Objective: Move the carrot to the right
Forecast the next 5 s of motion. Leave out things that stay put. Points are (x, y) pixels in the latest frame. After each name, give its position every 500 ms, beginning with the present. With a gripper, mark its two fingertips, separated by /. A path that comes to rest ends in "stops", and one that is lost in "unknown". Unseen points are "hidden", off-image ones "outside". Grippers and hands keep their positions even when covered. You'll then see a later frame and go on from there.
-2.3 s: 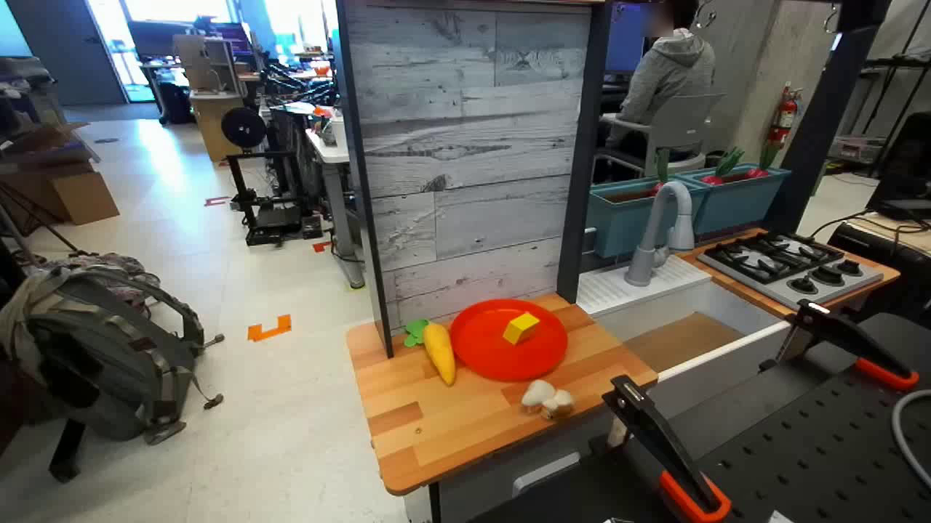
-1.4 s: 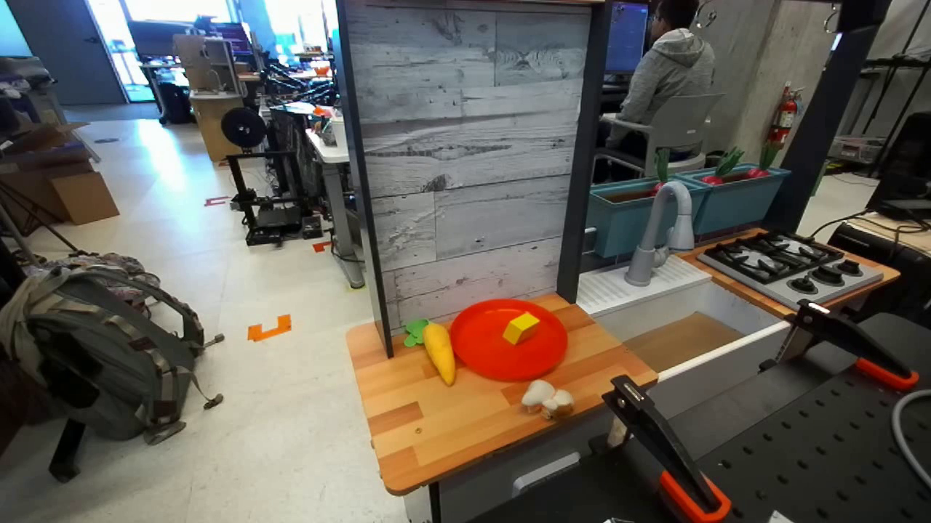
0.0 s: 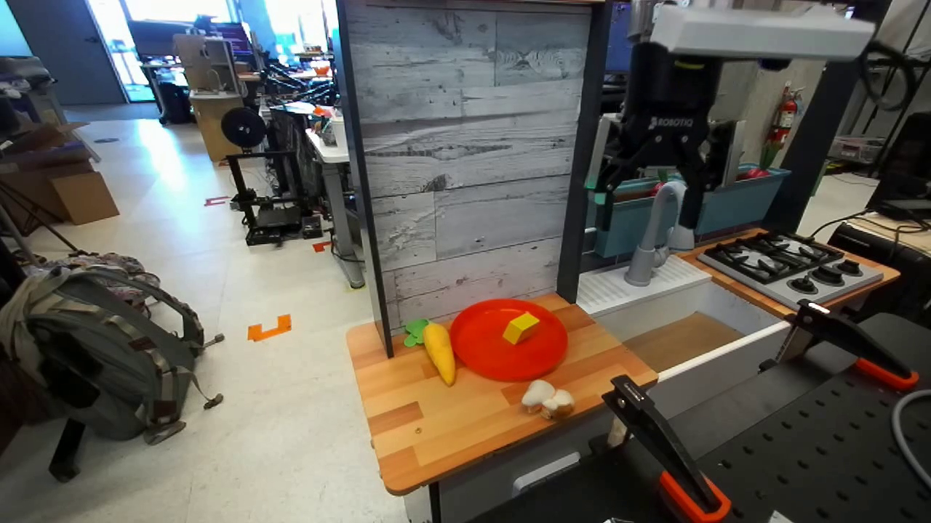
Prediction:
gripper: (687, 225)/(609, 228) (582, 280)/(514, 281) (504, 322)/(440, 326) (467, 341)/(407, 346) (455, 355)/(397, 361) (448, 354)/(390, 362) (436, 325)/(379, 331) (447, 329)/(392, 344) (459, 344)/(423, 358) (452, 343)/(434, 351) (467, 335)/(423, 354)

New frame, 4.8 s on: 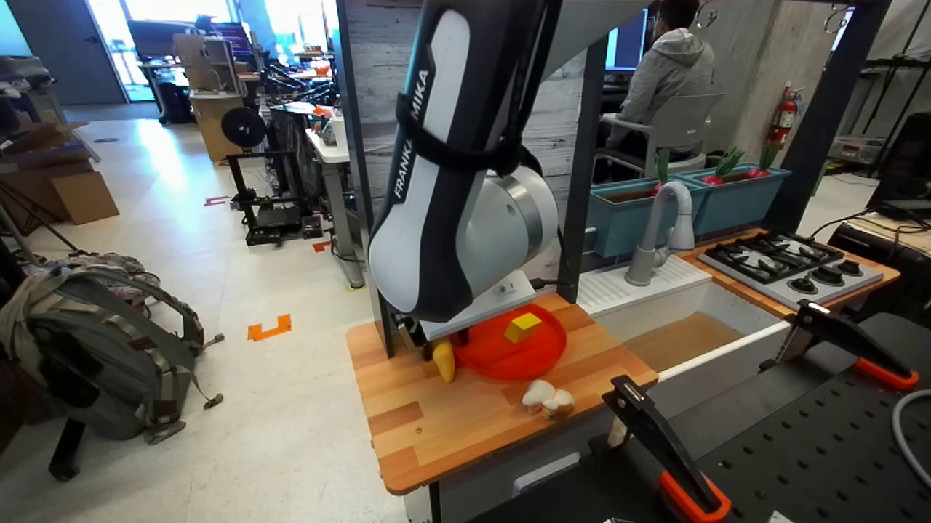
yellow-orange toy carrot: (439, 349) (439, 349) (438, 349) (438, 347) (438, 344) (459, 332) (504, 308) (582, 291) (600, 301) (602, 317) (605, 333)
gripper: (460, 340)/(427, 354) (466, 329)/(415, 351) (454, 331)/(414, 349) (445, 332)/(434, 337) (443, 332)/(437, 335) (445, 317)/(440, 319) (501, 296)/(495, 298) (594, 281)/(588, 282) (625, 300)/(619, 300) (625, 320)/(620, 320) (615, 331)/(609, 331)

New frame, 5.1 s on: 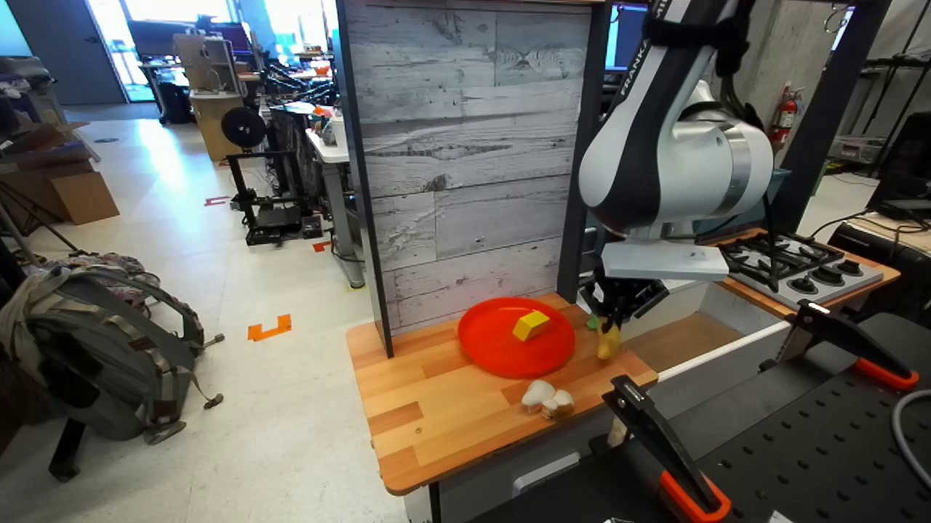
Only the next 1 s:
gripper: (613, 333)/(608, 333) (614, 332)/(586, 332) (621, 317)/(565, 318)

